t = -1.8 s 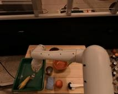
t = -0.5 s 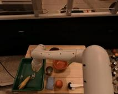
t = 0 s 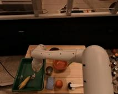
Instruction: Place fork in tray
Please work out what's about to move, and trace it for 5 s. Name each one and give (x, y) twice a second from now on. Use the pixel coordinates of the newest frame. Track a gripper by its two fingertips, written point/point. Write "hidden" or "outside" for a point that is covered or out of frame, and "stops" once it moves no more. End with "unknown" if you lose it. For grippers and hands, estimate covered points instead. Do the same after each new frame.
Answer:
metal fork: (35, 71) (36, 71) (38, 74) stops
robot's right gripper: (37, 73)/(34, 71) (41, 73)/(30, 70) (42, 73)/(30, 69) (42, 72)/(29, 68) (41, 72)/(28, 68) stops

